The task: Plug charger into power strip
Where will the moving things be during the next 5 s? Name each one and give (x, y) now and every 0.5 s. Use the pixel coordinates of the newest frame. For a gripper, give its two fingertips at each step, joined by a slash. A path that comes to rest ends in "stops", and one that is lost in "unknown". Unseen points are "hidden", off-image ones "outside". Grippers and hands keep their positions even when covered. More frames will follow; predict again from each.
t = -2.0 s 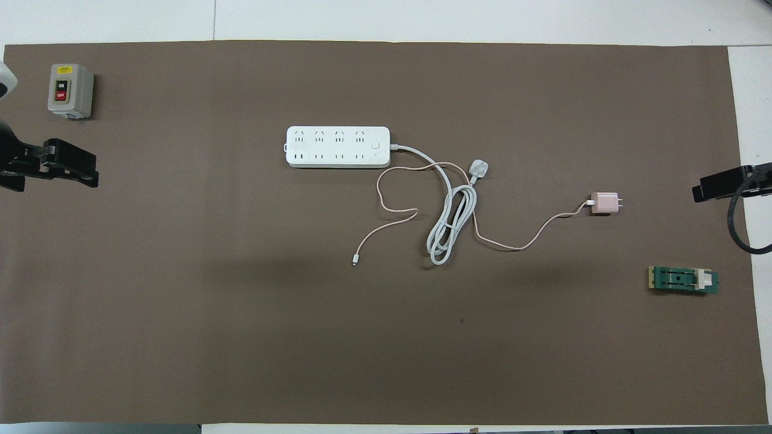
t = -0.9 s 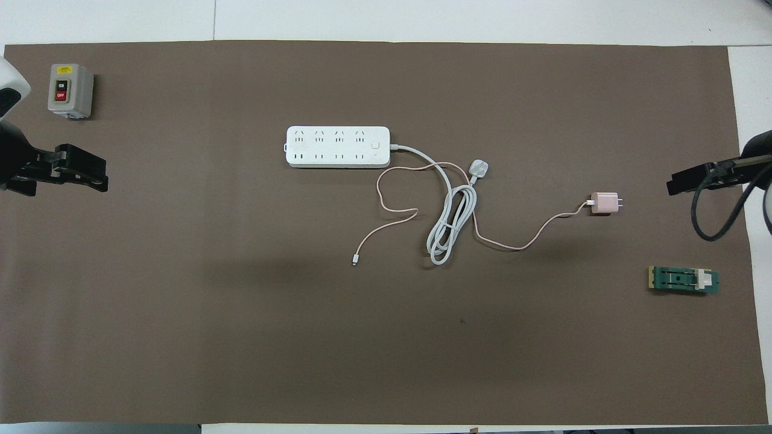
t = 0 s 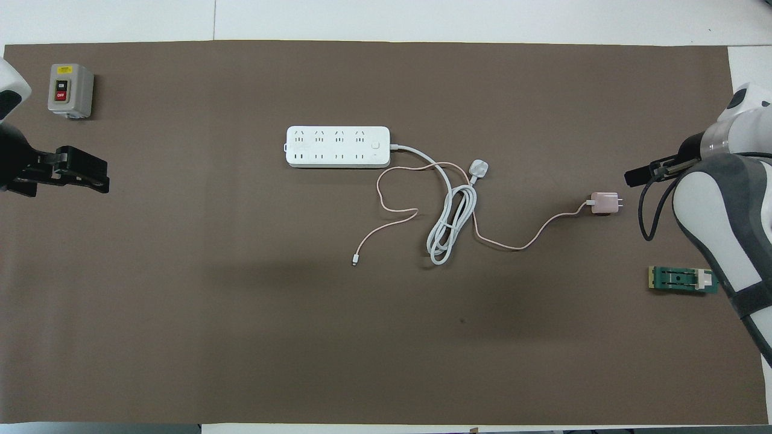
robot's left gripper: (102, 186)/(33, 190) (110, 187)/(43, 191) (133, 188)/(75, 197) (133, 184)/(88, 200) (154, 166)/(127, 192) (192, 150)/(186, 187) (212, 138)/(219, 173) (250, 130)/(261, 161) (259, 119)/(272, 148) (269, 125)/(281, 150) (270, 126)/(282, 150)
robot's right gripper: (675, 164)/(629, 177) (673, 181)/(628, 162) (675, 180)/(635, 149) (674, 185)/(647, 143) (669, 207)/(659, 159) (645, 212)/(641, 166) (630, 209)/(622, 167) (617, 213)/(611, 172) (609, 221)/(604, 181) (609, 224)/(605, 184) (608, 223)/(604, 188)

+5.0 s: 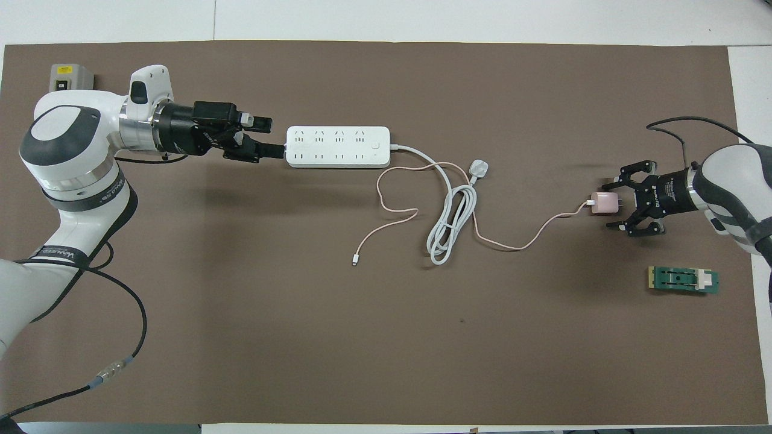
pink charger with cable: (604, 203) (606, 203) (595, 164) (542, 153) (482, 170) (442, 178) (430, 148) (406, 133) (394, 136) stops
robot's left gripper: (270, 126)/(282, 150) (275, 128)/(286, 152) (275, 129)/(287, 153) (278, 132)/(289, 155) (290, 141)/(301, 162) (324, 148)/(332, 163) (362, 160)/(363, 175) (372, 149)/(372, 166) (373, 138)/(372, 155) (375, 127)/(374, 146) (384, 130)/(382, 149)
robot's right gripper: (608, 223)/(604, 188) (605, 212)/(602, 192) (597, 176)/(593, 153) (544, 164)/(538, 140) (484, 183)/(478, 158) (446, 193)/(442, 168) (434, 162)/(432, 135) (408, 145)/(406, 119) (397, 150)/(395, 124) stops

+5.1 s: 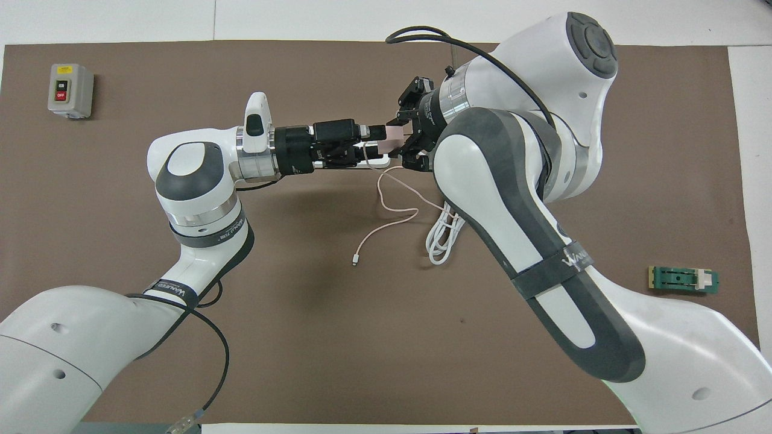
pink charger with cable: (390, 139) (390, 139) (390, 139) (390, 139) (384, 146) (356, 156) (303, 153) (287, 138) (279, 142) hidden hidden
robot's left gripper: (384, 130)/(382, 148) (390, 135)/(388, 144) (389, 140)/(389, 140) (389, 140)/(389, 140) (382, 148)/(382, 148) (354, 159)/(353, 159) (297, 158)/(296, 157) (281, 140)/(280, 139) (270, 145)/(270, 144) (273, 146)/(272, 144) (279, 144)/(279, 142)
robot's right gripper: (394, 153)/(392, 127) (394, 153)/(392, 127) (394, 152)/(392, 126) (394, 152)/(392, 126) (402, 161)/(399, 109) (456, 144)/(451, 92) (556, 157)/(526, 115) (629, 173)/(582, 152) (665, 187)/(612, 179) (686, 172)/(629, 166) (694, 213)/(636, 206)

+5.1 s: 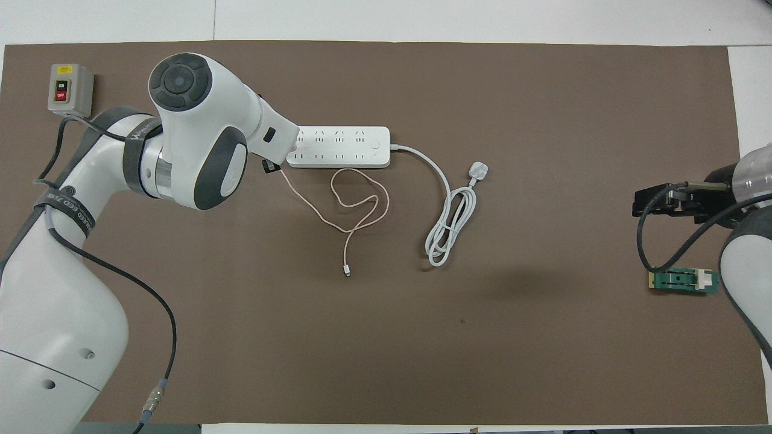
robot's right gripper: (695, 215)/(637, 209) (711, 209)/(651, 201) (725, 208)/(664, 198) (729, 207)/(668, 198) (736, 206)/(674, 199) (742, 209)/(680, 207) stops

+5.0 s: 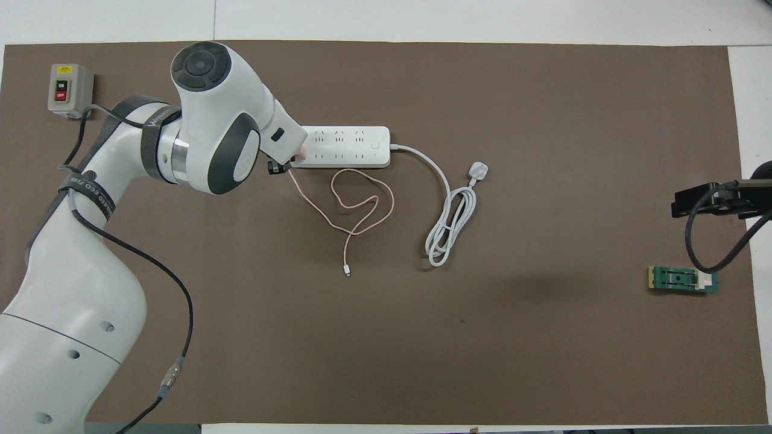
robot's left gripper: (289, 151)/(289, 150) (290, 151)/(290, 150) (293, 152)/(293, 150) (293, 152)/(293, 151) (292, 153)/(292, 152) (294, 155)/(294, 154) (294, 155)/(294, 154) (293, 171)/(292, 135) (306, 164)/(296, 122) (275, 175)/(250, 129) (181, 195)/(127, 168)

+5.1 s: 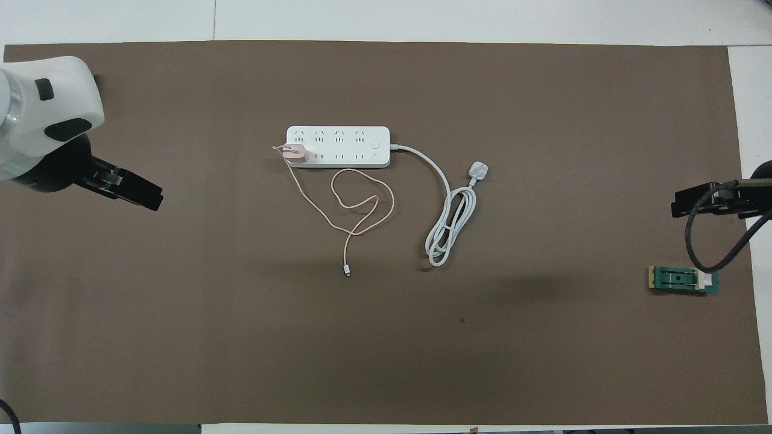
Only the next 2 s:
robot's left gripper: (156, 202)/(97, 181) (141, 203)/(74, 205) (130, 225)/(61, 228) (118, 223)/(50, 228) (104, 222)/(36, 225)

